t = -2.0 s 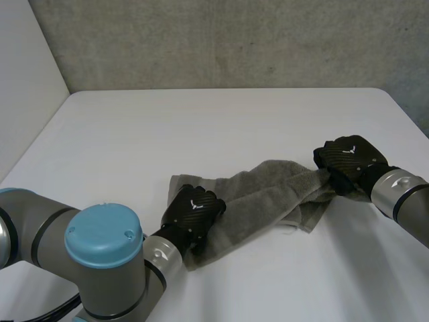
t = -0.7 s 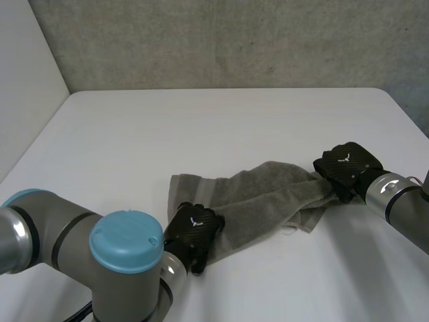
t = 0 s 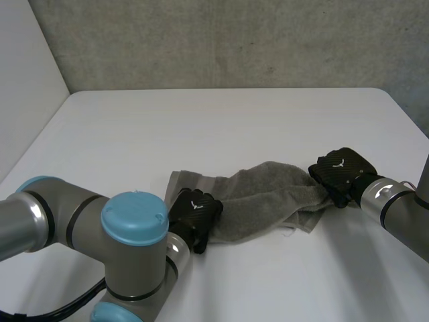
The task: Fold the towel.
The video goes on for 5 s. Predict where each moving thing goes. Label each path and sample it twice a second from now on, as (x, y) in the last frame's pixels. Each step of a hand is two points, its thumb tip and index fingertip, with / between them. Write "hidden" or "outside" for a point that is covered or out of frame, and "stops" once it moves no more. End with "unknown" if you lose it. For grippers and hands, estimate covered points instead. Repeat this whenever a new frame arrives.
grey towel: (253, 202) (254, 180) (247, 151) (229, 156) (220, 164) (213, 163) (209, 162) (211, 165) (211, 165) (210, 164) (208, 163)
left hand: (199, 250)/(219, 215) (172, 199)/(185, 169) (134, 113)/(137, 89) (134, 105)/(135, 82) (115, 151)/(119, 130) (92, 151)/(94, 130) (73, 140)/(75, 120) (78, 145)/(80, 125) (79, 147)/(82, 127) stops
right hand: (340, 204)/(314, 177) (350, 171)/(327, 140) (346, 116)/(326, 84) (305, 126)/(284, 102) (287, 204)/(260, 180) (296, 217)/(270, 187) (319, 207)/(297, 171) (319, 208)/(298, 176) (316, 206)/(296, 174) (316, 195)/(298, 168) (315, 188)/(298, 167)

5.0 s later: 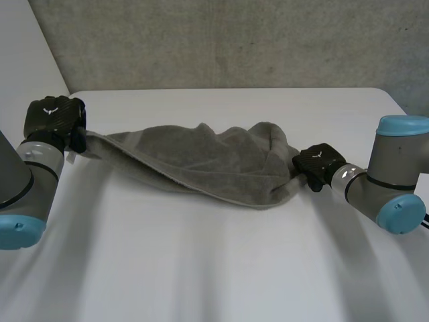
grey towel: (208, 163) (214, 175) (221, 187) (218, 105) (219, 111) (223, 160) (226, 173) (229, 178) (229, 176) stops
left hand: (80, 149)/(83, 129) (86, 145)/(92, 125) (92, 141)/(100, 120) (80, 64)/(87, 48) (93, 107)/(100, 90) (109, 166)/(117, 146) (112, 159)/(118, 140) (116, 151)/(120, 129) (116, 149)/(119, 105) (117, 158)/(122, 97) (125, 192)/(135, 131)
right hand: (315, 188)/(298, 167) (338, 165)/(318, 143) (361, 141)/(338, 118) (374, 60)/(358, 44) (360, 109)/(342, 90) (349, 170)/(329, 146) (349, 162)/(333, 141) (351, 152)/(339, 130) (357, 146)/(345, 105) (357, 164)/(340, 111) (351, 201)/(333, 166)

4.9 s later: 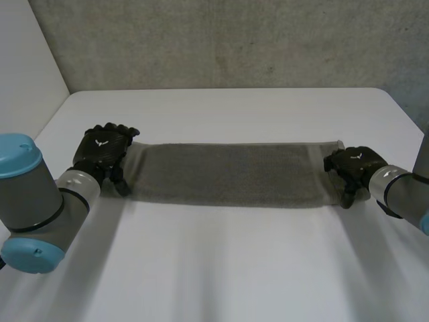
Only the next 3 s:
grey towel: (230, 174) (238, 173) (242, 177) (245, 182) (246, 182) (238, 183) (225, 184)
left hand: (125, 193)/(136, 132) (124, 189)/(133, 126) (131, 175)/(138, 109) (138, 161)/(143, 93) (151, 166)/(158, 98) (156, 165)/(163, 96) (154, 156)/(158, 85)
right hand: (346, 205)/(327, 166) (373, 188)/(359, 165) (304, 186)/(281, 155) (235, 184)/(204, 145) (284, 200)/(263, 169) (286, 203)/(264, 171) (236, 193)/(203, 152)

